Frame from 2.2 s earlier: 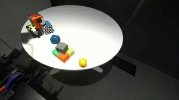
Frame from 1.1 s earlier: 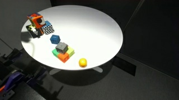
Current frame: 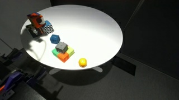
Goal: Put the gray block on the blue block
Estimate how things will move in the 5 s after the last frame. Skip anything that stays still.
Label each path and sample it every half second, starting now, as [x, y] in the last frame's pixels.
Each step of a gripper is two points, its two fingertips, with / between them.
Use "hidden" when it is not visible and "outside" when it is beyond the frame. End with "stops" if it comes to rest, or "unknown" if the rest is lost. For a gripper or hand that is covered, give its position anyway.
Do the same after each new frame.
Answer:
gripper: outside outside outside [21, 3]/outside [26, 5]/outside [29, 7]/[14, 1] [42, 17]/[28, 11] [53, 27]/[41, 22] [61, 34]/[49, 29] [65, 40]/[54, 35] [66, 44]/[55, 38]

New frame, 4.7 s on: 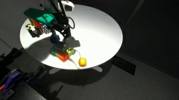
gray block: [62, 48] [62, 48] [62, 48] [62, 48] [61, 47] [58, 43] [55, 35] [51, 30] [50, 28] [51, 29] [51, 31]
gripper: [66, 42]/[55, 37] [66, 44]/[56, 39] [67, 45]/[57, 41] [67, 48]/[58, 44] [64, 49]/[59, 46] [62, 44]/[56, 41] [59, 35]/[52, 33] [55, 29]/[48, 28] [54, 28]/[47, 27] [54, 29]/[48, 28] [55, 31]/[49, 30]

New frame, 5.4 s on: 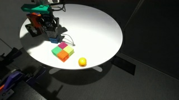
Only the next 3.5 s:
gripper: [55, 32]/[49, 31] [56, 32]/[49, 32] [59, 32]/[47, 30] [56, 29]/[45, 28] [49, 26]/[37, 22] [38, 21]/[26, 17] [25, 12]/[12, 8] outside

